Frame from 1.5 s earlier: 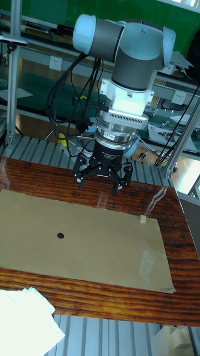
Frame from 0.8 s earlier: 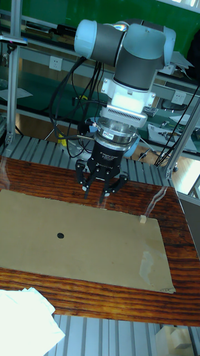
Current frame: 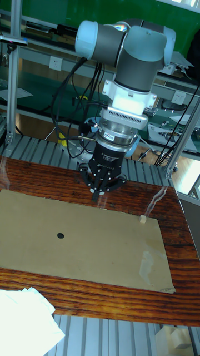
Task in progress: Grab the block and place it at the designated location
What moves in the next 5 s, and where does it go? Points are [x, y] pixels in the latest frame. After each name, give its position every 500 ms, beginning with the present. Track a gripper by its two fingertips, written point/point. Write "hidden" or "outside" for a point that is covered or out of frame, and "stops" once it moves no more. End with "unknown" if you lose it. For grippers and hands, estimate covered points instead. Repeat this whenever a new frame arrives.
black two-finger gripper: [93, 201]/[96, 201] [95, 202]/[97, 202] [96, 202]/[98, 203] [97, 203]/[100, 204] [99, 204]/[101, 205] [100, 205]/[103, 206] [107, 202]/[110, 202] [114, 199]/[117, 199] [120, 196]/[122, 197] [127, 196]/[129, 197] [134, 196]/[136, 197]

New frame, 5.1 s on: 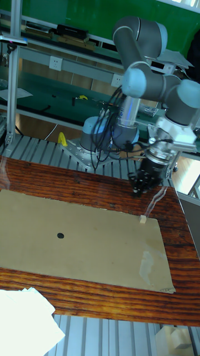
black two-finger gripper: [135, 196]/[138, 197] [139, 199]/[148, 201] [142, 200]/[154, 203] [143, 198]/[154, 201] [143, 198]/[155, 201] [144, 205]/[157, 207] [143, 209]/[156, 211] [141, 213]/[153, 215] [139, 217]/[150, 219] [138, 219]/[149, 221] [139, 220]/[147, 221]

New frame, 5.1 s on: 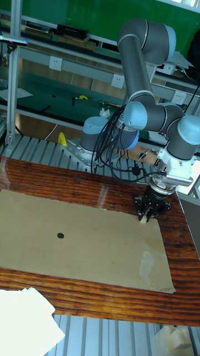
small wooden block: [144, 219] [139, 219] [134, 219] [129, 219] [124, 223] [119, 226] [104, 228] [85, 229] [66, 231] [62, 232] [62, 232]
black two-finger gripper: [140, 220]/[147, 221] [135, 220]/[142, 221] [130, 220]/[137, 221] [125, 220]/[133, 221] [120, 224]/[128, 225] [115, 227]/[123, 228] [100, 229]/[108, 230] [80, 231]/[89, 232] [61, 233]/[70, 233] [57, 233]/[66, 234] [57, 233]/[66, 234]

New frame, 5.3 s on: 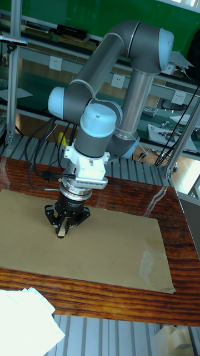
black two-finger gripper: [57, 233]/[66, 234] [57, 233]/[66, 234] [57, 233]/[66, 233] [57, 234]/[66, 234] [57, 235]/[67, 235] [57, 235]/[67, 235] [57, 236]/[67, 235] [57, 235]/[67, 235] [56, 234]/[67, 233] [57, 232]/[67, 232] [63, 228]/[70, 227]

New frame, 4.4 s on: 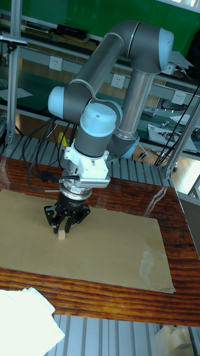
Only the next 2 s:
black two-finger gripper: [56, 233]/[67, 232] [62, 229]/[69, 228] [68, 224]/[72, 224] [80, 221]/[82, 222] [91, 220]/[94, 221]

